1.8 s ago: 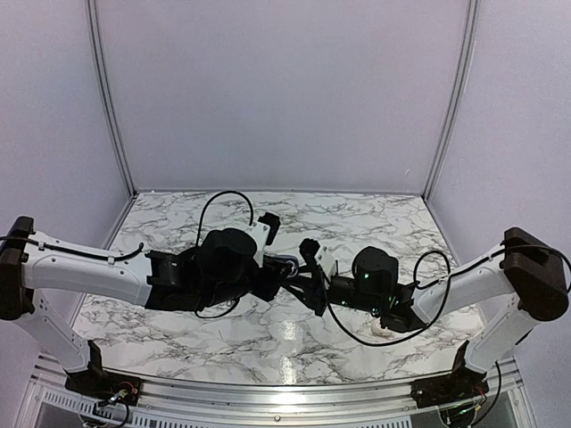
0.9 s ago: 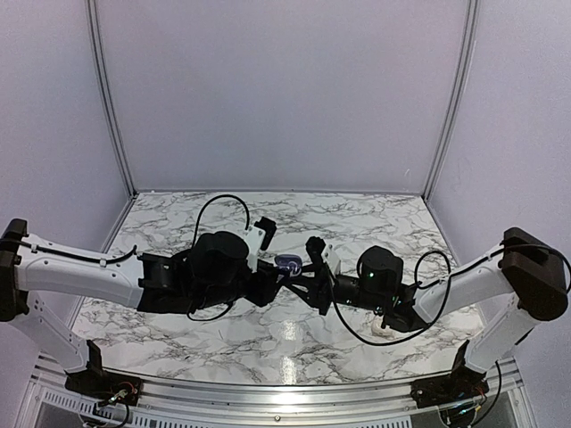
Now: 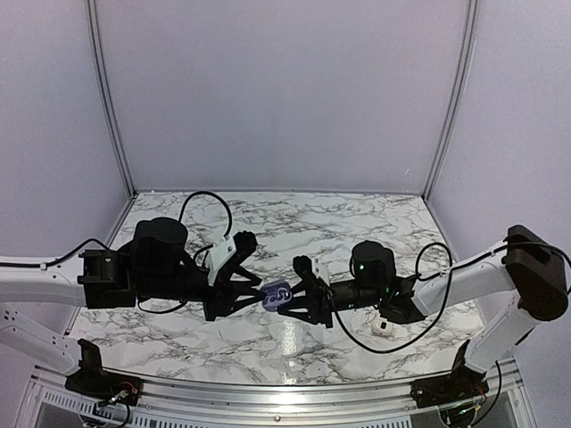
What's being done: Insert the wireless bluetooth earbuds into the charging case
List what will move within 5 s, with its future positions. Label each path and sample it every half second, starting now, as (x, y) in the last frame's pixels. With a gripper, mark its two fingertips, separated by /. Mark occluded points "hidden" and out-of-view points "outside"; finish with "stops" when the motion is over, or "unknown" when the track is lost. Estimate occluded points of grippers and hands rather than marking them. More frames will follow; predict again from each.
purple charging case: (277, 295) (274, 304) (272, 310) (272, 312) (272, 315) (271, 317) (272, 317) (272, 314) (276, 309) (283, 304) (288, 302)
shiny clip earbud one: (284, 295) (280, 303) (278, 308) (278, 310) (278, 312) (277, 314) (278, 315) (279, 313) (282, 310) (290, 306) (295, 303)
robot's left gripper: (259, 282)/(264, 296) (267, 299)/(269, 309) (269, 300)/(271, 311) (270, 301)/(273, 311) (271, 305)/(273, 311) (272, 310)/(272, 311) (274, 313)/(274, 313) (275, 310)/(276, 315) (265, 291)/(269, 304) (209, 290)/(219, 294) (210, 300)/(220, 305)
robot's right gripper: (279, 310)/(279, 300) (276, 320)/(276, 310) (275, 325)/(275, 314) (275, 326)/(274, 316) (275, 328)/(274, 318) (275, 331)/(274, 320) (276, 327)/(274, 317) (277, 327)/(275, 318) (278, 322)/(277, 312) (290, 315)/(290, 306) (292, 315)/(291, 306)

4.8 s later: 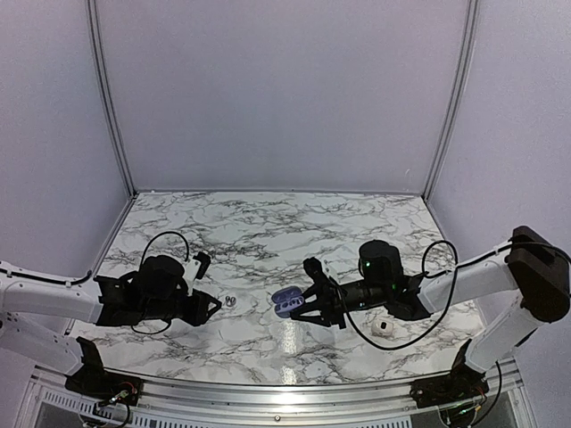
robot's left gripper: (209, 300)/(220, 305) (215, 302)/(224, 303) (220, 304)/(233, 303) (236, 294)/(250, 294) (247, 292)/(253, 293) (247, 294)/(248, 294) (243, 291)/(247, 292) (232, 293)/(244, 299) (237, 302)/(246, 308) (239, 303)/(247, 309) (235, 294)/(245, 301)

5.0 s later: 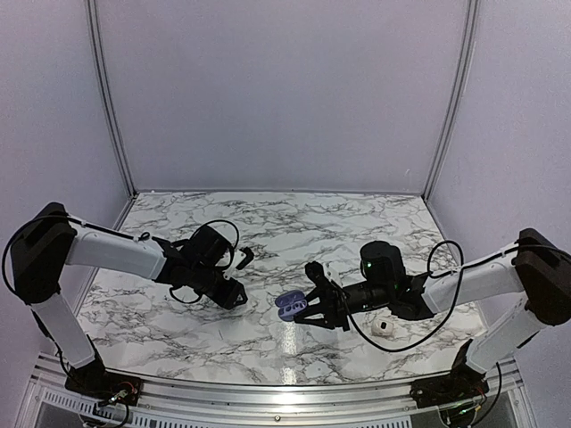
purple charging case: (291, 306) (291, 306) (291, 306) (291, 306) (291, 305) (294, 297) (301, 283) stops
shiny clip earbud one: (298, 308) (298, 308) (298, 308) (298, 308) (298, 307) (301, 299) (306, 287) stops
shiny clip earbud two: (239, 299) (233, 296) (228, 293) (231, 290) (235, 286) (238, 284) (252, 285) (257, 284) (259, 287) hidden hidden
robot's left gripper: (234, 294)/(245, 300) (225, 281)/(234, 286) (217, 292)/(224, 292) (223, 288)/(229, 289) (230, 284)/(233, 285) (230, 282)/(232, 282) (244, 283)/(247, 284) (247, 277)/(257, 283) (257, 286)/(265, 291) (251, 284)/(259, 289) (248, 277)/(260, 285)
robot's right gripper: (295, 318)/(295, 309) (295, 319)/(295, 310) (295, 319)/(295, 310) (295, 319)/(295, 309) (295, 319)/(295, 309) (295, 311)/(296, 302) (299, 294)/(302, 283) (302, 292)/(305, 282) (304, 295)/(308, 285) stops

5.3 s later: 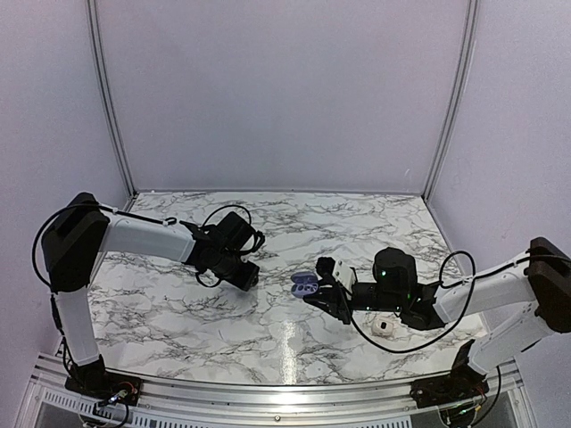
shiny clip earbud one: (310, 288) (310, 288) (310, 288) (316, 287) (306, 293) (301, 289) stops
shiny clip earbud two: (255, 280) (253, 281) (254, 281) (250, 277) (264, 272) (281, 286) (285, 285) (287, 285) stops
robot's left gripper: (242, 275)/(255, 282) (244, 273)/(253, 277) (245, 277)/(252, 280) (244, 278)/(247, 280) (257, 269)/(260, 271) (273, 285)/(276, 288) (279, 283)/(282, 285) (281, 285)/(285, 288) (281, 286)/(286, 289) (281, 284)/(285, 286) (285, 282)/(290, 283)
robot's right gripper: (305, 298)/(308, 288) (305, 298)/(308, 288) (305, 298)/(308, 288) (309, 298)/(313, 288) (300, 302)/(304, 291) (297, 295)/(302, 284) (295, 296)/(299, 285) stops

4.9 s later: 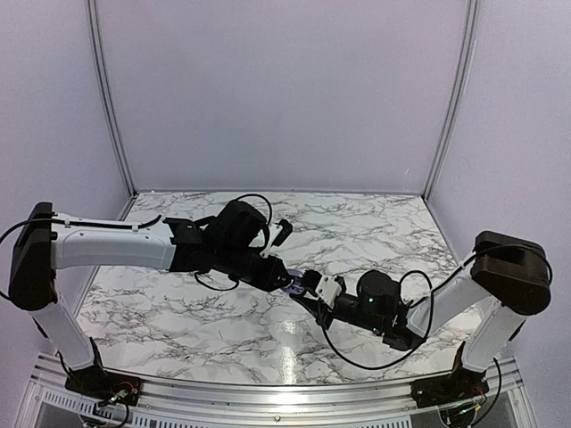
robot's left gripper: (285, 281)/(290, 282) (285, 282)/(289, 283) (285, 281)/(291, 283) (284, 280)/(290, 282) (283, 279)/(291, 282) (279, 279)/(288, 282) (276, 279)/(288, 283) (274, 277)/(287, 281) (274, 275)/(288, 280) (270, 267)/(290, 275) (266, 256)/(282, 260)

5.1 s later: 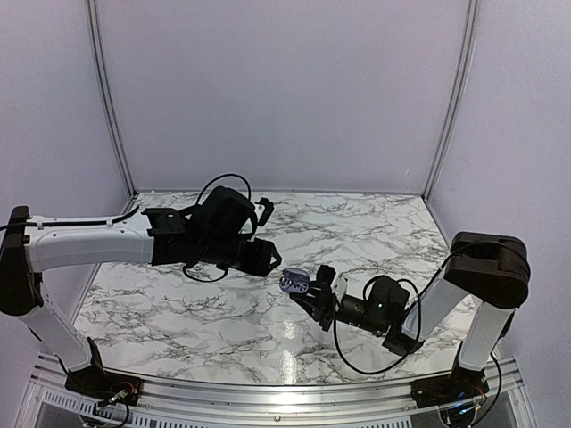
purple charging case: (294, 280) (292, 279) (288, 283) (284, 295) (282, 299) (283, 300) stops
shiny clip earbud one: (300, 286) (297, 285) (294, 288) (291, 298) (290, 301) (291, 302) (291, 303) (292, 304) (291, 304) (291, 305) hidden
shiny clip earbud two: (285, 283) (282, 282) (279, 287) (277, 300) (275, 304) (275, 306) hidden hidden hidden hidden hidden
robot's left gripper: (262, 256)/(279, 261) (248, 254)/(263, 266) (257, 285)/(261, 310) (262, 290)/(265, 310) (264, 291)/(266, 312) (266, 298)/(268, 316) (267, 301)/(269, 318) (269, 304)/(270, 316) (269, 301)/(270, 320) (271, 298)/(273, 319) (275, 300)/(275, 319)
robot's right gripper: (291, 294)/(297, 284) (291, 296)/(295, 286) (286, 302)/(289, 291) (283, 309)/(285, 298) (282, 314)/(283, 303) (282, 315)/(283, 303) (282, 315)/(283, 304) (282, 317)/(283, 306) stops

